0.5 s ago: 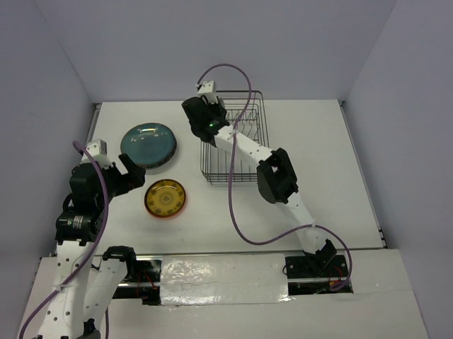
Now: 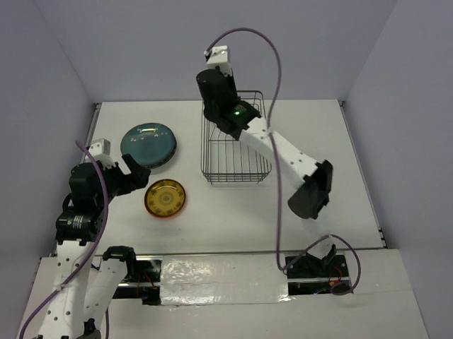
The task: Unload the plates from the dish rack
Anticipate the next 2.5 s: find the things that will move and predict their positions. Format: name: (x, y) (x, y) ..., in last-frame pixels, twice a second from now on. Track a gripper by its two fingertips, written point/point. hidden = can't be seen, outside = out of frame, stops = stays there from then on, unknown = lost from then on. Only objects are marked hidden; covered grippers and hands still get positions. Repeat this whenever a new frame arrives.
small blue patterned plate: hidden (189, 177) (175, 177) (164, 195) stops
robot's left gripper: (127, 175)/(149, 169) (158, 167)/(172, 170) (165, 174)/(166, 174) (141, 205)/(149, 198) (121, 185)/(142, 172) (98, 176)/(124, 166)
robot's right gripper: (230, 83)/(231, 83) (202, 156)/(202, 155) (191, 161)/(202, 153) (219, 162)/(239, 156) (238, 165)/(261, 160) (305, 165)/(334, 168)

